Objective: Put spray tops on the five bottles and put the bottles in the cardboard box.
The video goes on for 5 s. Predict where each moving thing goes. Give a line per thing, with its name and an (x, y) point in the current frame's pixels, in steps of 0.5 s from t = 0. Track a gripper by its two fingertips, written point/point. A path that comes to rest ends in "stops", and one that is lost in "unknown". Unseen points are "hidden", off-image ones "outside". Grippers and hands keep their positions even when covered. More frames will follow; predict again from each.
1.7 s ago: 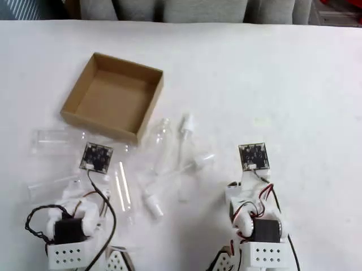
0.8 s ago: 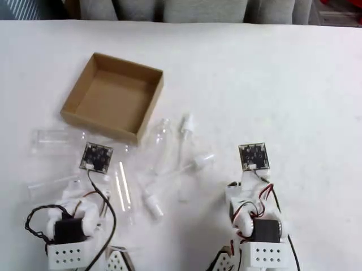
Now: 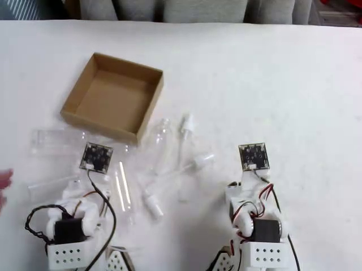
clear plastic bottle: (59, 188) (59, 188) (59, 188) (59, 188) (59, 188) hidden (59, 188) (59, 188) (59, 187) (63, 183) (81, 169)
left gripper: (90, 186)/(98, 188) (91, 186)/(99, 188) (92, 186)/(100, 188) (89, 186)/(97, 188) (86, 183)/(96, 187) (74, 175)/(88, 186) (60, 173)/(78, 195) (62, 173)/(81, 200) (66, 174)/(83, 199) (71, 171)/(86, 191) (82, 159)/(103, 171)

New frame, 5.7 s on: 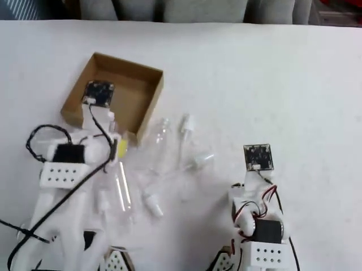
clear plastic bottle: (106, 150) (100, 148) (94, 147) (93, 146) (93, 146) (94, 146) (94, 145) (119, 136) (158, 140) (176, 153) (171, 152)
white spray top: (185, 134) (185, 134) (185, 134) (185, 134) (185, 134) (193, 133) (201, 132) (223, 132) (259, 85) (241, 36) (198, 38)
left gripper: (97, 141)/(126, 143) (91, 138)/(121, 139) (85, 135)/(115, 135) (84, 135)/(115, 134) (84, 134)/(115, 133) (85, 134)/(116, 133) (85, 134)/(116, 132) (113, 119)/(146, 125) (159, 118)/(189, 134) (181, 130)/(205, 150) (173, 131)/(197, 148)
right gripper: (238, 183)/(245, 183) (227, 163)/(236, 161) (215, 142)/(227, 139) (184, 112)/(201, 108) (179, 121)/(197, 117) (187, 121)/(203, 118) (195, 121)/(208, 119) (219, 123)/(233, 121) (251, 74)/(270, 78) (232, 18)/(259, 21) (185, 25)/(211, 19)

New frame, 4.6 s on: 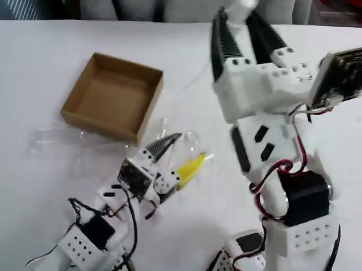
clear plastic bottle: (177, 156) (170, 151) (171, 153) (171, 153) (171, 153) (171, 153) (171, 154) (171, 154) (151, 139) (118, 115) (101, 72)
white spray top: (230, 27) (189, 41) (196, 67) (191, 76) (189, 93) (188, 112) (186, 131) (184, 135) (158, 118) (117, 87) (96, 37)
left gripper: (182, 134)/(205, 154) (170, 130)/(195, 146) (171, 132)/(195, 148) (171, 132)/(195, 148) (171, 131)/(195, 149) (171, 131)/(195, 149) (171, 131)/(195, 149) (171, 131)/(195, 149) (146, 119)/(174, 130) (105, 99)/(139, 99) (84, 54)/(118, 51)
right gripper: (222, 8)/(250, 9) (175, 29)/(201, 21) (183, 57)/(206, 49) (178, 68)/(201, 60) (176, 86)/(199, 77) (175, 105)/(198, 95) (174, 125)/(197, 113) (199, 119)/(220, 111) (218, 123)/(233, 118) (229, 136)/(235, 136) (231, 138)/(236, 139)

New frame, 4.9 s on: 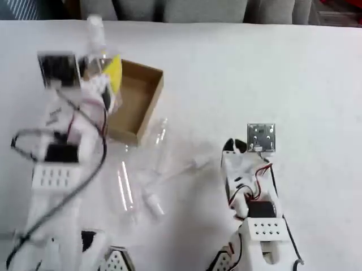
clear plastic bottle: (102, 76) (98, 57) (96, 53) (94, 57) (93, 60) (96, 64) (97, 65) (100, 67) stops
white spray top: (97, 40) (93, 25) (91, 24) (89, 29) (88, 34) (91, 40) (93, 42) (96, 46) stops
left gripper: (85, 57)/(119, 54) (83, 41)/(112, 38) (81, 38)/(109, 34) (80, 42)/(106, 38) (80, 45)/(105, 40) (83, 47)/(107, 44) (85, 48)/(109, 45) (87, 54)/(115, 51) (86, 62)/(115, 60) (85, 71)/(113, 70) (84, 89)/(110, 92)

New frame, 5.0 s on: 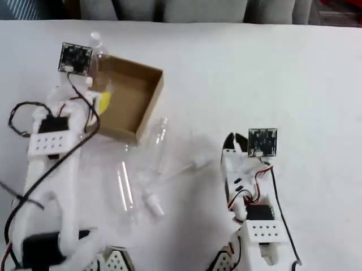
clear plastic bottle: (62, 142) (62, 142) (62, 142) (62, 142) (62, 142) (64, 147) (67, 152) (69, 158) (75, 161) (79, 161) (83, 161)
clear plastic bottle: (125, 191) (125, 191) (125, 191) (125, 191) (125, 191) (126, 192) (128, 195) (129, 197) stops
left gripper: (84, 89)/(110, 92) (58, 120)/(79, 133) (47, 137)/(65, 157) (58, 135)/(73, 158) (69, 133)/(82, 159) (74, 138)/(85, 162) (71, 144)/(88, 157) (65, 149)/(92, 150) (69, 153)/(97, 153) (73, 155)/(99, 155) (76, 155)/(103, 155)
right gripper: (231, 133)/(236, 133) (231, 133)/(236, 133) (231, 133)/(236, 133) (231, 133)/(236, 133) (231, 133)/(236, 133) (231, 133)/(236, 133) (231, 137)/(235, 138) (230, 143)/(235, 144) (220, 150)/(229, 151) (205, 157)/(220, 159) (196, 160)/(213, 163)

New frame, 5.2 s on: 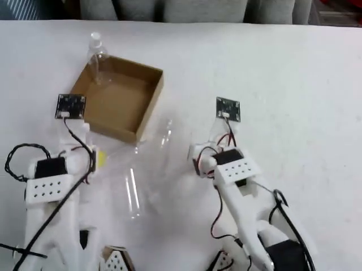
clear plastic bottle: (84, 161) (84, 161) (84, 161) (84, 161) (84, 161) (84, 161) (84, 159) (94, 144) (132, 125) (137, 134) (143, 144)
white spray top: (191, 165) (193, 167) (205, 171) (215, 175) (215, 176) (215, 176) (222, 173) (255, 151) (286, 113) (232, 86) (178, 60)
white spray top: (154, 198) (157, 210) (175, 231) (196, 243) stops
left gripper: (78, 155)/(105, 155) (78, 155)/(105, 155) (78, 156)/(105, 156) (79, 157)/(105, 157) (79, 157)/(105, 157) (79, 157)/(105, 158) (78, 152)/(106, 153) (85, 127)/(118, 131) (125, 103)/(161, 117) (131, 113)/(165, 126) (136, 123)/(169, 134)
right gripper: (193, 160)/(212, 164) (198, 161)/(214, 168) (209, 165)/(226, 167) (221, 169)/(238, 166) (223, 175)/(240, 174) (220, 177)/(236, 174) (225, 175)/(238, 172) (255, 147)/(271, 148) (277, 104)/(300, 108) (221, 77)/(246, 75) (164, 49)/(192, 42)

